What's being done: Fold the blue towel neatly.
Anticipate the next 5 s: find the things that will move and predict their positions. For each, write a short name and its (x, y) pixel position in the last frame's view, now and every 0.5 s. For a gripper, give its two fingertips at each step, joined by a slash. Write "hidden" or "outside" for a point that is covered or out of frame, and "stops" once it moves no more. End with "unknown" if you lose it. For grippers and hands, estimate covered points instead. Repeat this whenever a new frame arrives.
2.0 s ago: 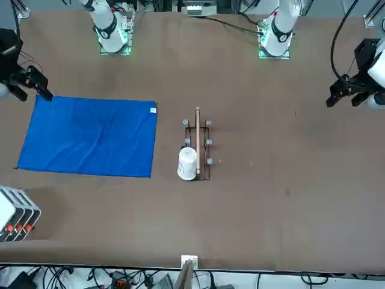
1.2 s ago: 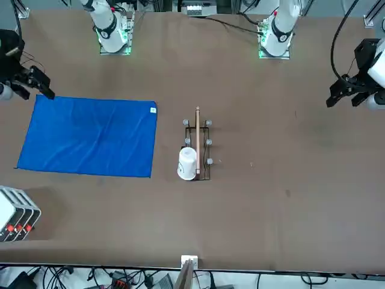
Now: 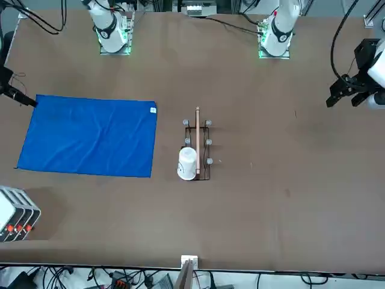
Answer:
left gripper: (37, 104)/(32, 105) (37, 93)/(31, 94) (37, 88)/(29, 88) (42, 93)/(33, 93) (42, 95)/(34, 96) (41, 98)/(33, 99) (42, 100)/(34, 101) (42, 100)/(36, 101) (40, 98)/(37, 99) (43, 98)/(41, 99) (51, 99)/(49, 101)

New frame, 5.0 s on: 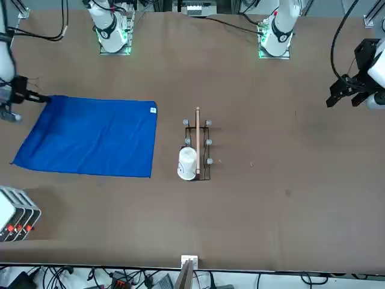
blue towel: (92, 137) (104, 139) (111, 139) (114, 139) (117, 139) (120, 138) (121, 138) stops
left gripper: (51, 99)/(49, 101) (74, 104)/(73, 107) (96, 103)/(95, 105) (113, 99)/(112, 101) (129, 93)/(128, 96) (146, 90)/(144, 92) (156, 90)/(154, 92) (160, 92)/(159, 94) (166, 92)/(164, 94) (167, 96)/(166, 97) (168, 97)/(166, 98)

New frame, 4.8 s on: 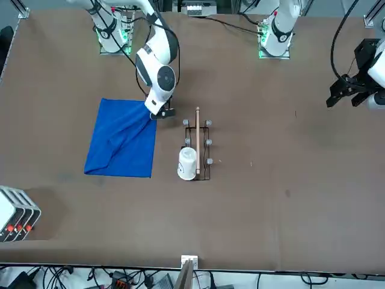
left gripper: (168, 97)/(166, 98) (167, 98)/(165, 99) (164, 98)/(162, 99) (162, 97)/(161, 98) (162, 96)/(160, 97) (163, 96)/(158, 96) (160, 104)/(154, 103) (156, 111)/(149, 110) (139, 120)/(133, 117) (128, 126)/(122, 122) (121, 128)/(115, 124)

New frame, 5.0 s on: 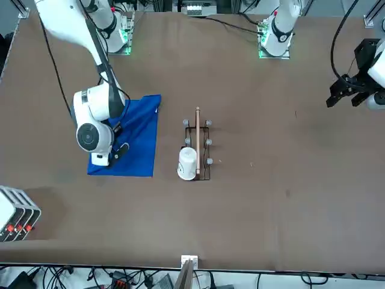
left gripper: (121, 128)/(115, 124) (121, 131)/(115, 127) (123, 132)/(118, 128) (123, 132)/(119, 129) (124, 132)/(120, 129) (124, 131)/(122, 129) (123, 131)/(121, 129) (123, 132)/(121, 130) (125, 134)/(124, 132) (132, 134)/(131, 132) (133, 137)/(131, 135)

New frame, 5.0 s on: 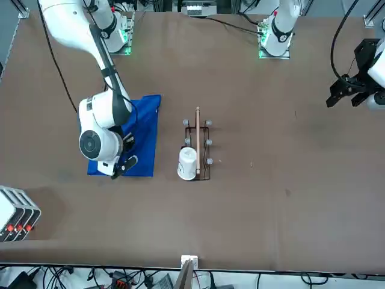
left gripper: (133, 137)/(131, 135) (140, 139)/(138, 137) (147, 142)/(145, 141) (150, 146)/(148, 144) (153, 149)/(151, 147) (155, 151)/(153, 150) (157, 154)/(155, 152) (157, 156)/(155, 154) (159, 158)/(156, 154) stops

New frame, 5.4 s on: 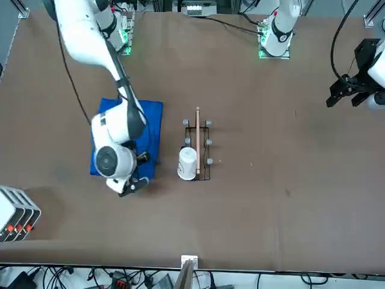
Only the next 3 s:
left gripper: (149, 159)/(145, 154) (126, 150)/(115, 147) (97, 141)/(75, 145) (77, 130)/(53, 132) (67, 113)/(41, 115) (56, 97)/(30, 98) (51, 89)/(25, 89)

